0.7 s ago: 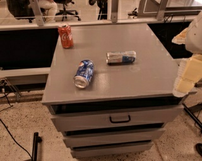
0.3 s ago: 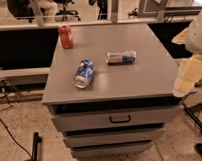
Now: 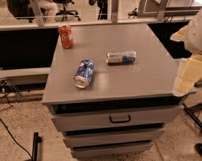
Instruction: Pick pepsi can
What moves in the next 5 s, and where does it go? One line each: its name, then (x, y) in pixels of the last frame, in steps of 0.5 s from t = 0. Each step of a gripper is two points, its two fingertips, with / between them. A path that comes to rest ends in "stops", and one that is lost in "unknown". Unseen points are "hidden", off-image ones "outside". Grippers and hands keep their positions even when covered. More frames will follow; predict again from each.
blue Pepsi can: (84, 74) (84, 74) (84, 74) (84, 74) (84, 74) (84, 74) (84, 74) (84, 74) (84, 74) (86, 73) (91, 71)
robot gripper: (171, 38)/(177, 95) (148, 33)/(167, 87) (133, 32)/(162, 83) (122, 34)/(158, 80) (111, 36)/(154, 77) (97, 46)/(142, 76) (82, 55)/(130, 75) (70, 63)/(120, 75) (66, 69)/(115, 79) (70, 78)/(109, 85) (79, 84)/(99, 87)

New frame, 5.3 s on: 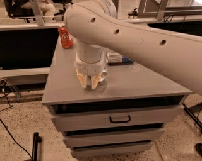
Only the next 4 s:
blue Pepsi can: (94, 69) (96, 68) (95, 68) (95, 68) (95, 68) (95, 69) (94, 68) (92, 67) (90, 65)
robot gripper: (85, 87)/(93, 89) (70, 74)/(105, 78) (58, 55)/(111, 61) (61, 51)/(112, 57) (70, 56)/(110, 59) (80, 65)/(107, 64) (82, 66)/(104, 64) (80, 64)/(101, 64) (78, 62)/(99, 63)

